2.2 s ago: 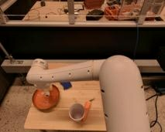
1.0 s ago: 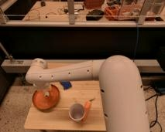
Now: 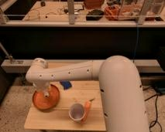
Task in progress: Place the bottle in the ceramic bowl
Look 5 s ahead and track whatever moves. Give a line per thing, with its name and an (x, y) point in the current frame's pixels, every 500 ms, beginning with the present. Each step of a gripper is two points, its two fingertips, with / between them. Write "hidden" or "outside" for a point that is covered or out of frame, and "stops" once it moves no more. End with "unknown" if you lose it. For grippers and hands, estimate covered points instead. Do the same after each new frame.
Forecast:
clear plastic bottle with white cap: (45, 91) (45, 91) (44, 91) (44, 91) (43, 91) (43, 91) stops
robot's right gripper: (45, 90)/(38, 91) (44, 91)/(39, 92) (44, 91)/(38, 92) (44, 91)/(38, 92) (44, 91)/(37, 92) (44, 91)/(35, 93) (44, 91)/(36, 93) (45, 91)/(34, 93) (43, 91)/(35, 93) stops

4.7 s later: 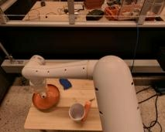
clear plastic bottle with white cap: (42, 91) (42, 91) (41, 91) (41, 91) (41, 91) (41, 92) (42, 92) (42, 92) (43, 93) (44, 93) (45, 94)
robot's right gripper: (43, 92)/(35, 93) (42, 92)/(35, 93) (42, 92)/(35, 93) (41, 92)/(35, 94) (41, 92)/(36, 94) (41, 93)/(36, 94) (42, 93)/(36, 94) (42, 93)/(37, 94) (42, 94)/(38, 95) (43, 94)/(39, 95) (43, 95)/(40, 95)

